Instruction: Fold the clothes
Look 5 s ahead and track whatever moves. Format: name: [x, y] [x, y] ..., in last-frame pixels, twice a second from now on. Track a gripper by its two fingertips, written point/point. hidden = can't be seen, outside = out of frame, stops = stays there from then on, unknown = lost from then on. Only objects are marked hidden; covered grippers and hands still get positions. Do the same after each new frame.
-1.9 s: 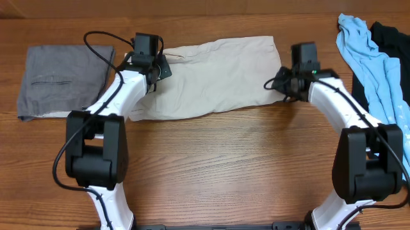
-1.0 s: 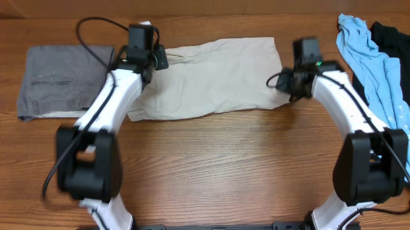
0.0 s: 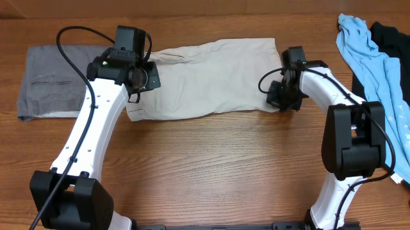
beige shorts: [208, 80] [208, 80] [208, 80] [208, 80] [208, 80] [208, 81] [224, 89] [231, 91] [234, 92] [237, 93] [234, 91]
robot's left gripper: [144, 81]/[147, 80] [147, 81]/[149, 81] [147, 82]/[150, 81] [146, 86]/[150, 85] [146, 86]/[150, 85] [146, 86]/[150, 85] [145, 86]/[151, 85] [160, 72]/[160, 72] [196, 75]/[196, 75] [194, 65]/[194, 65] [185, 64]/[185, 64]
robot's right gripper: [276, 108]/[276, 108] [293, 121]/[293, 121] [278, 82]/[297, 96] [281, 90]/[295, 103] [279, 95]/[291, 107] [284, 99]/[286, 101] [304, 118]/[304, 118] [308, 111]/[326, 127] [300, 78]/[324, 97] stops

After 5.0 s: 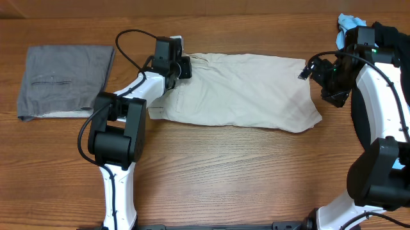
robot's left gripper: [185, 64]/[185, 64] [182, 34]/[182, 34] [170, 57]/[170, 57] [169, 50]/[169, 50] [151, 47]/[153, 46] [150, 63]/[151, 63] [155, 80]/[155, 80] [155, 79]/[155, 79] [154, 80]/[155, 80] [133, 86]/[149, 82] [144, 97]/[162, 92]
robot's right gripper: [299, 77]/[323, 97] [299, 77]/[323, 97] [299, 77]/[323, 97] [300, 71]/[323, 90] [294, 50]/[294, 50] [237, 48]/[237, 48] [236, 57]/[236, 57] [271, 51]/[271, 51] [288, 62]/[288, 62] [290, 65]/[298, 68] [290, 66]/[317, 79]

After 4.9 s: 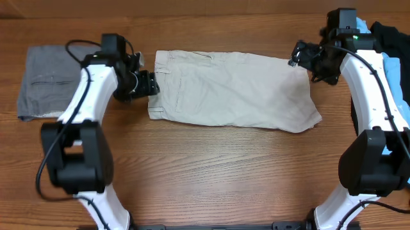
beige shorts: [234, 91] [234, 91] [234, 91] [234, 91] [234, 91] [234, 91] [234, 91] [233, 91] [229, 91] [227, 95] [227, 95]
robot's left gripper: [140, 95]/[159, 90] [152, 95]/[170, 91] [163, 96]/[164, 95] [153, 97]/[171, 94] [151, 97]/[169, 94] [154, 95]/[172, 92] [164, 94]/[170, 93] [165, 97]/[166, 97] [160, 84]/[161, 84] [142, 101]/[165, 99] [131, 105]/[155, 99]
robot's right gripper: [290, 62]/[317, 75] [289, 68]/[317, 81] stops

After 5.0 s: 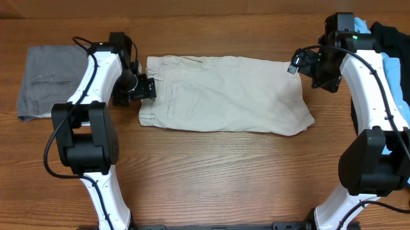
beige shorts: [227, 95] [228, 95] [228, 95] [227, 94] [222, 91] [218, 88] [216, 86] stops
robot's left gripper: [131, 105]/[155, 99] [142, 112]/[160, 107] [155, 109]/[160, 108] [155, 111]/[156, 110] [152, 82]/[153, 82] [157, 80]/[158, 80] [156, 74]/[157, 74] [161, 75]/[162, 75] stops
robot's right gripper: [289, 71]/[317, 84] [289, 70]/[317, 83] [290, 71]/[316, 83] [281, 80]/[281, 80] [237, 95]/[237, 95] [210, 108]/[210, 108] [205, 112]/[206, 112] [204, 111]/[204, 111] [205, 82]/[205, 82] [197, 98]/[197, 98] [207, 60]/[207, 60]

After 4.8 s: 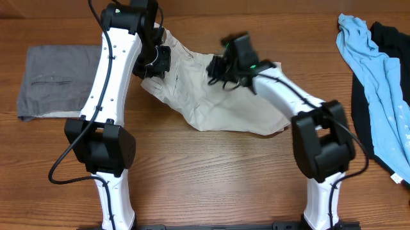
beige shorts: [215, 86] [214, 87] [213, 87] [213, 87] [213, 85] [213, 83] [223, 81] [245, 85] [263, 89] [268, 89] [275, 89]
robot's left gripper: [161, 76]/[162, 76] [161, 76]/[162, 76] [161, 76]/[162, 76] [161, 76]/[162, 76] [160, 75]/[162, 75] [156, 65]/[157, 65] [186, 63]/[188, 64] [221, 59]/[223, 59] [248, 78]/[249, 79] [258, 76]/[259, 76] [277, 80]/[284, 82]
robot's right gripper: [208, 67]/[208, 67] [192, 82]/[192, 82] [193, 75]/[193, 75] [198, 60]/[198, 60] [185, 71]/[185, 71] [255, 40]/[255, 40] [315, 65]/[315, 65] [322, 73]/[322, 73] [323, 74]/[323, 74] [323, 74]/[323, 74] [330, 75]/[330, 75]

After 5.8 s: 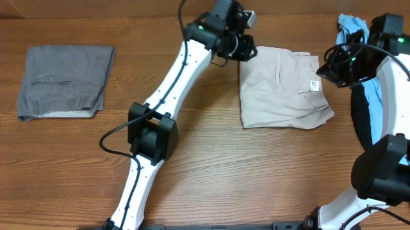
robot's left gripper: [251, 52]/[257, 52] [271, 59]/[276, 60] [268, 69]/[273, 70] [268, 61]/[268, 61] [258, 72]/[258, 72] [256, 100]/[256, 100] [256, 113]/[256, 113] [254, 119]/[254, 119] [272, 64]/[272, 64] [256, 69]/[257, 69] [236, 86]/[237, 86]
robot's right gripper: [316, 74]/[316, 74] [308, 114]/[308, 114] [308, 120]/[308, 120] [309, 115]/[309, 116] [322, 60]/[322, 60] [316, 59]/[317, 59] [301, 67]/[302, 67] [296, 61]/[305, 66] [317, 39]/[342, 51] [326, 44]/[352, 58] [326, 44]/[352, 58]

